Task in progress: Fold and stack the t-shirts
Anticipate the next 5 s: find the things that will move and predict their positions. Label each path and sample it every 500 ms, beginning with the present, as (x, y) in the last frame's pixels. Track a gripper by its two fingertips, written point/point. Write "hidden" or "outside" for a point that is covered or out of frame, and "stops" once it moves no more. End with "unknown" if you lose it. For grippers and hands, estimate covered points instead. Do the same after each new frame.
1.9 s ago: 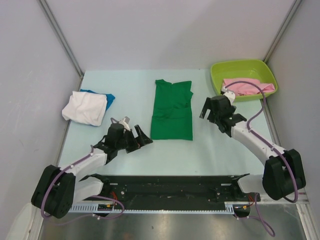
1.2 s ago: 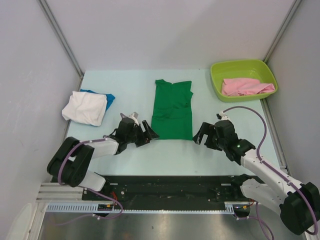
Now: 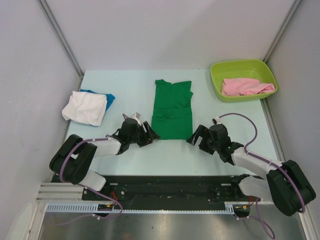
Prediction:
green t-shirt: (173, 110) (173, 110) (172, 112) (171, 113) (168, 122) (170, 128) (171, 123) (171, 119) (171, 116) stops
robot's left gripper: (152, 141)/(159, 137) (157, 136)/(158, 136) (156, 138)/(156, 138) (156, 139)/(156, 139) (154, 151)/(154, 151) (151, 155)/(151, 155) (155, 136)/(155, 136) (155, 114)/(155, 114) (159, 105)/(159, 105) (139, 91)/(149, 83) (143, 136)/(155, 129)
robot's right gripper: (187, 140)/(199, 147) (188, 139)/(200, 145) (186, 137)/(197, 143) (181, 137)/(184, 139) (182, 146)/(182, 146) (185, 155)/(185, 155) (187, 131)/(187, 131) (185, 113)/(185, 113) (186, 105)/(186, 105) (182, 93)/(194, 99) (175, 109)/(191, 107)

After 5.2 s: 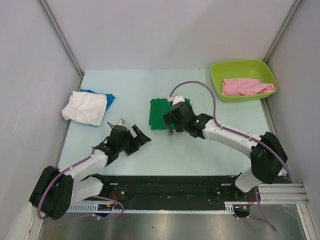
green t-shirt: (171, 114) (171, 114) (172, 117) (172, 120) (173, 122) (175, 126) (175, 128) (176, 131) (178, 134) (180, 137) (181, 138)
robot's left gripper: (139, 147)/(150, 139) (126, 145)/(136, 134) (124, 146)/(134, 136) (125, 147)/(135, 137) (134, 151)/(142, 141) (148, 152)/(154, 142) (156, 147)/(160, 136) (165, 146)/(169, 136) (169, 143)/(172, 133) (170, 141)/(174, 131) (173, 138)/(176, 132)
robot's right gripper: (170, 128)/(186, 121) (176, 147)/(181, 133) (174, 133)/(176, 121) (177, 128)/(177, 128) (179, 133)/(179, 133) (182, 136)/(182, 136) (183, 139)/(183, 139) (183, 136)/(183, 136) (185, 141)/(185, 141) (186, 145)/(186, 145) (185, 146)/(185, 146)

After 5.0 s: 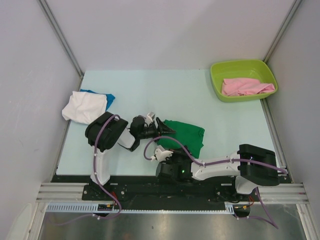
green t-shirt: (182, 139) (182, 139) (167, 126) (145, 116) (118, 111) (105, 107) (99, 107) (99, 108) (92, 108) (86, 109) (85, 110)
robot's left gripper: (173, 138)/(176, 132) (173, 138)/(173, 138) (164, 119)/(164, 119) (141, 108)/(141, 108) (115, 105)/(115, 105) (102, 101)/(102, 101) (96, 102)/(96, 101) (92, 101)/(92, 101) (80, 101)/(80, 101) (61, 110)/(77, 106) (63, 114)/(78, 106)
robot's right gripper: (185, 146)/(185, 146) (183, 150)/(187, 143) (179, 153)/(193, 143) (183, 146)/(200, 140) (173, 154)/(189, 147) (167, 162)/(181, 154) (166, 164)/(181, 155) (163, 165)/(178, 156) (162, 163)/(177, 155) (154, 162)/(169, 153) (154, 164)/(169, 155)

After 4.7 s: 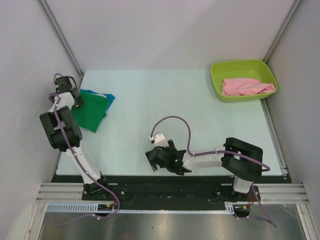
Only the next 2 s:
robot's left gripper: (61, 111)/(76, 106) (71, 107)/(87, 99) (87, 93)/(105, 88) (133, 109)/(151, 112) (141, 124)/(159, 125)
robot's right gripper: (154, 162)/(169, 154) (158, 160)/(173, 152) (166, 136)/(183, 131) (187, 112)/(206, 112) (193, 106)/(211, 107)

